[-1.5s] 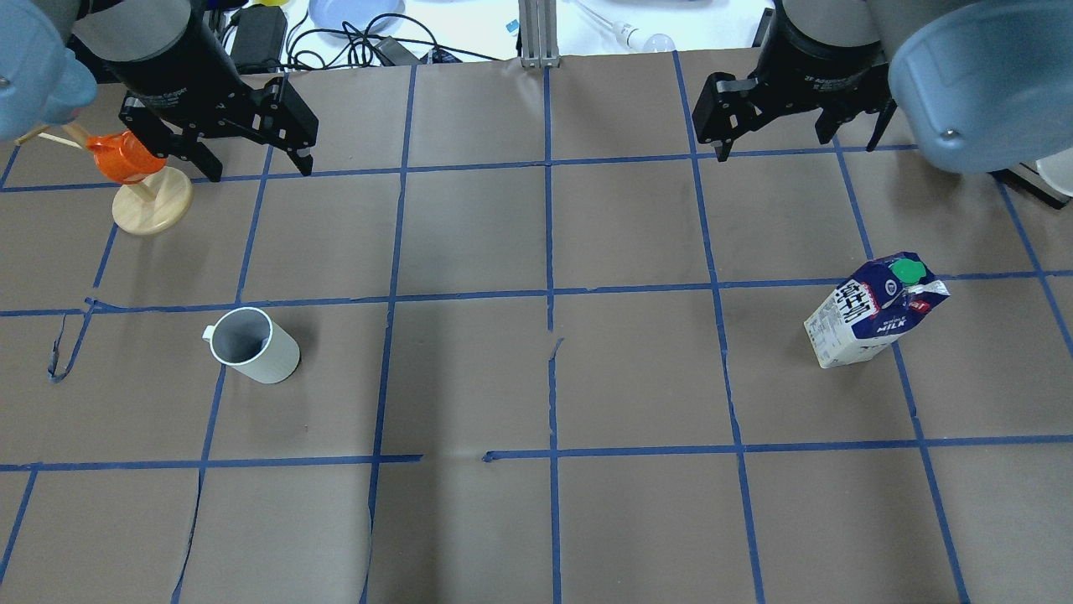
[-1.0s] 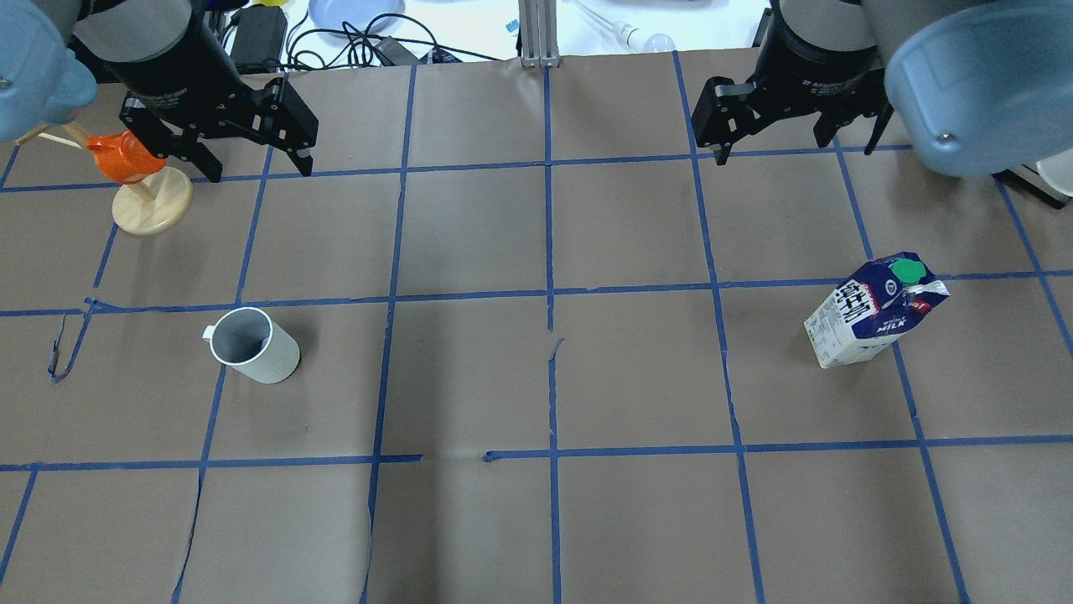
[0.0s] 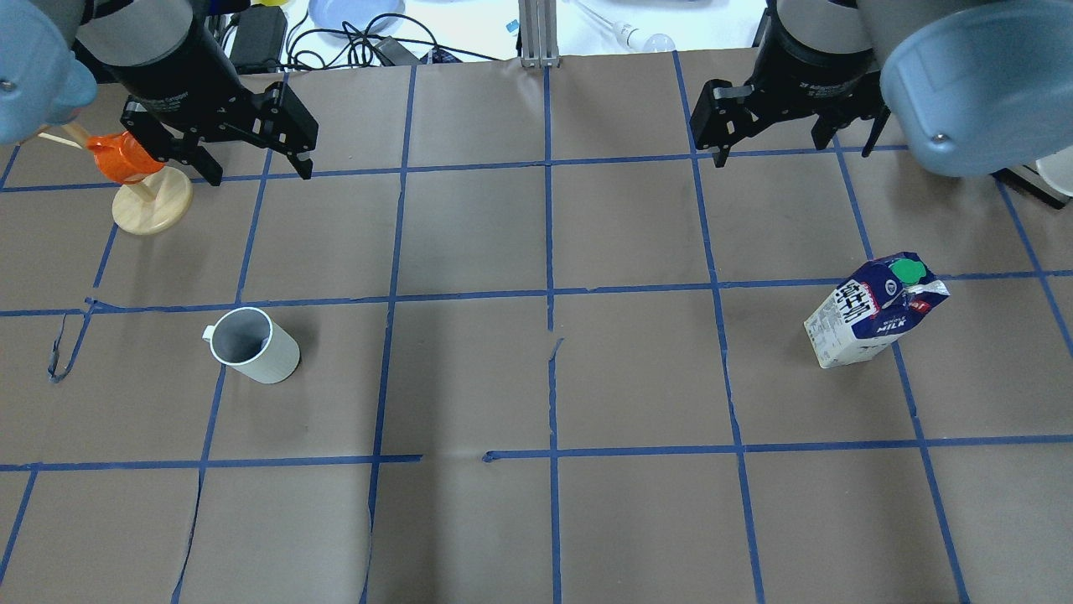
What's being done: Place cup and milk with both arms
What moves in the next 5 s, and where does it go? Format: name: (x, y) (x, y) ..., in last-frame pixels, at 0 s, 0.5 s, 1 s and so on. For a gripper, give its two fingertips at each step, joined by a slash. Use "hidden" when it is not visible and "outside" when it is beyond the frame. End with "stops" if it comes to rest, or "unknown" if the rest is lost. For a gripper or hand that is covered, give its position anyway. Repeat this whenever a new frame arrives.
robot's left gripper: (222, 180)/(305, 173) (223, 183)/(306, 176) (219, 184)/(302, 176) (199, 192)/(280, 180) (141, 213)/(221, 194) (104, 257)/(182, 231) (109, 321)/(181, 291) (154, 357)/(218, 329) (178, 366)/(237, 337) (187, 370)/(244, 342) (220, 362)/(234, 355)
robot's right gripper: (724, 156)/(813, 146) (710, 158)/(797, 152) (704, 158)/(793, 159) stops

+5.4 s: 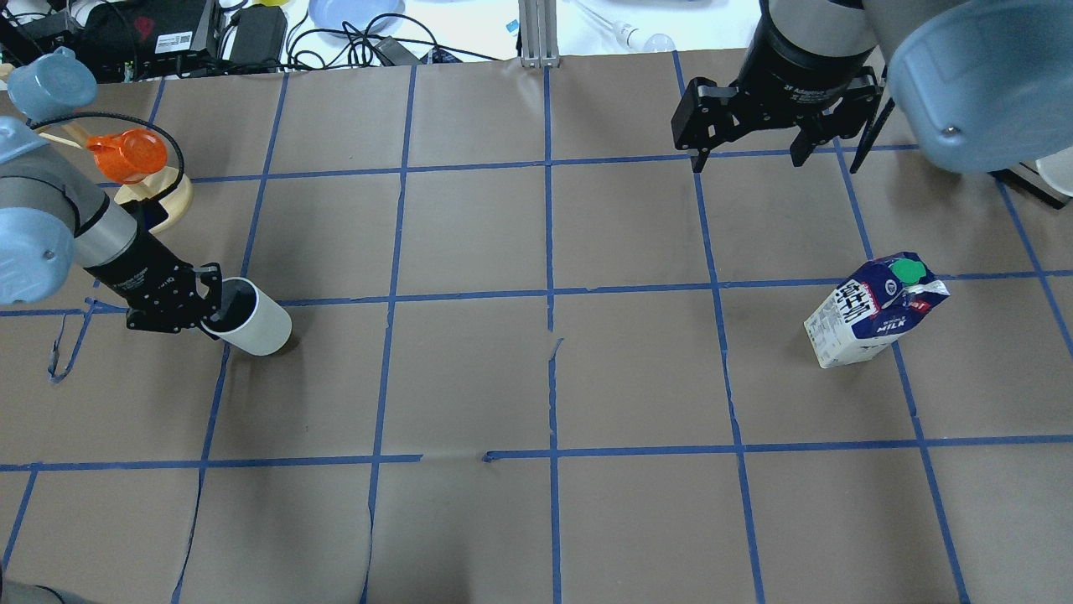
white mug: (246, 315) (234, 244) (326, 173) (411, 183) (495, 250) (534, 287) (542, 302) (542, 312) stops
robot's left gripper: (221, 337)/(224, 335) (206, 250)/(209, 248) (299, 190)/(302, 188) (421, 217)/(425, 216) (498, 286)/(501, 284) (536, 322)/(539, 320) (528, 324)/(531, 322) (520, 330)/(529, 324) (487, 312)/(537, 282) (426, 236)/(488, 212) (315, 191)/(382, 170)
robot's right gripper: (703, 160)/(791, 160) (703, 161)/(791, 161) (705, 162)/(793, 162) (706, 164)/(794, 164) (722, 170)/(808, 167) (804, 173)/(887, 168) (833, 201)/(911, 194) (856, 258)/(929, 248) (863, 284)/(934, 272) (867, 307)/(931, 298) (880, 306)/(911, 302)

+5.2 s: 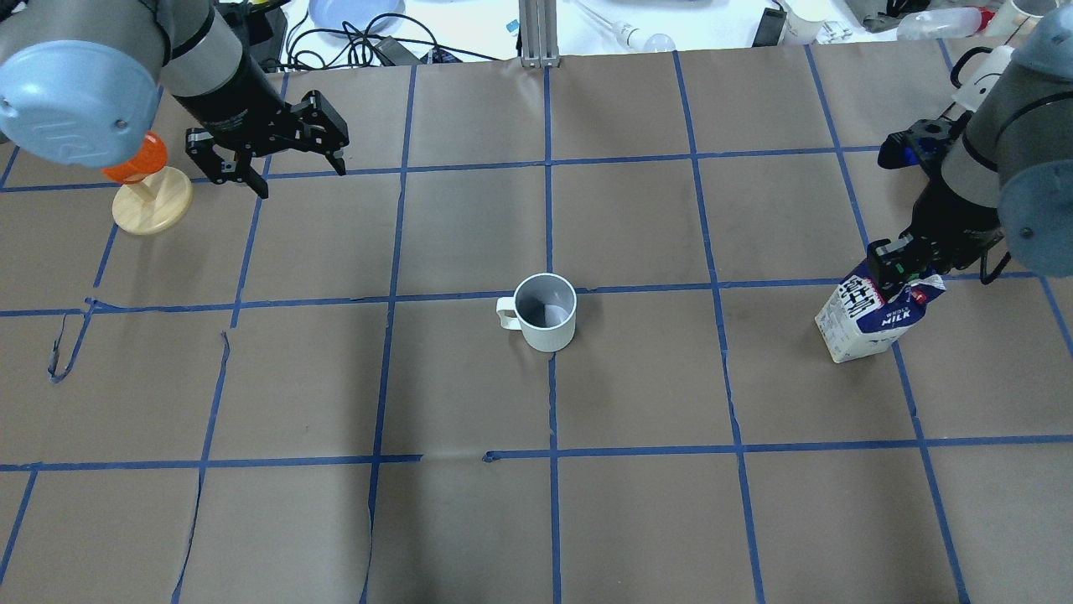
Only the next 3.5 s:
blue and white milk carton: (875, 309) (842, 273) (731, 279) (680, 284) (629, 290) (623, 297) stops
robot's left gripper: (270, 191)/(340, 169) (224, 191)/(297, 172) (198, 202)/(277, 192) (198, 207)/(279, 200) stops
robot's right gripper: (883, 301)/(911, 297) (859, 261)/(887, 260) (732, 260)/(759, 261) (634, 266)/(661, 270) (622, 265)/(648, 268) (620, 269)/(648, 271) (610, 249)/(680, 254) (621, 205)/(702, 209)

